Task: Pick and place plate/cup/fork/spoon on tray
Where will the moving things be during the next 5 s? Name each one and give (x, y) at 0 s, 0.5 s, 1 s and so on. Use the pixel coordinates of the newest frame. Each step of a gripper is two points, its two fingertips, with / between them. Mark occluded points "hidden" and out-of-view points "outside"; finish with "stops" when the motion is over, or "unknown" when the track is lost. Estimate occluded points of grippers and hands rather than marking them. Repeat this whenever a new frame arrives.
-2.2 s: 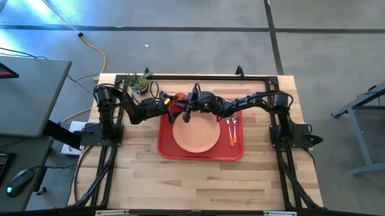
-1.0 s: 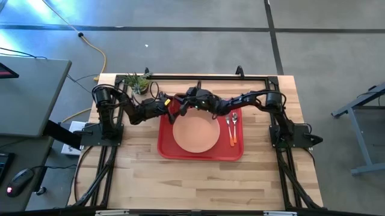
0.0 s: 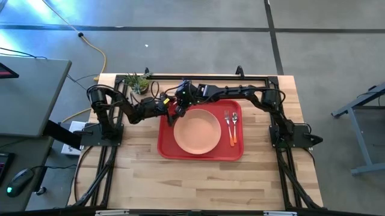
robot's left gripper: (180, 100)/(184, 113) (182, 102)/(185, 115) (180, 102)/(183, 116) (178, 101)/(181, 114) (176, 100)/(181, 112) (176, 99)/(181, 112) (176, 98)/(181, 111) (176, 97)/(181, 110) (175, 97)/(180, 109) (159, 89)/(166, 101) (155, 86)/(162, 99)
robot's right gripper: (178, 103)/(179, 101) (180, 102)/(180, 102) (183, 100)/(183, 100) (178, 100)/(178, 100) (176, 98)/(177, 96) (174, 108)/(175, 104) (175, 108)/(177, 104) (178, 105)/(178, 105) (186, 102)/(186, 102) (176, 103)/(176, 103) (178, 108)/(178, 108)

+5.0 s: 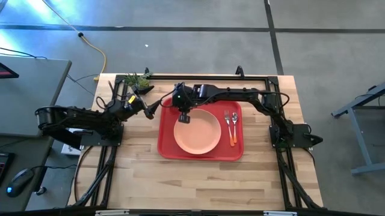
robot's left gripper: (155, 86)/(162, 99) (155, 87)/(162, 99) (155, 87)/(162, 98) (161, 99)/(163, 106) (170, 109)/(170, 110) (161, 101)/(161, 101) (157, 106)/(157, 106) (149, 103)/(149, 103) (147, 105)/(147, 105) (149, 109)/(149, 109) (148, 112)/(148, 112)
robot's right gripper: (178, 108)/(178, 108) (179, 108)/(179, 107) (175, 106)/(176, 102) (187, 102)/(187, 101) (213, 116)/(213, 116) (233, 119)/(233, 119) (242, 122)/(242, 122) (243, 123)/(243, 123) (244, 126)/(244, 126) (241, 127)/(241, 127) (238, 121)/(238, 121)

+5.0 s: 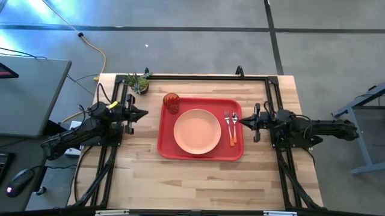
robot's left gripper: (148, 112)/(148, 112) (148, 110)/(148, 110) (148, 110)/(148, 110) (143, 107)/(143, 107) (143, 106)/(143, 106) (148, 108)/(148, 108) stops

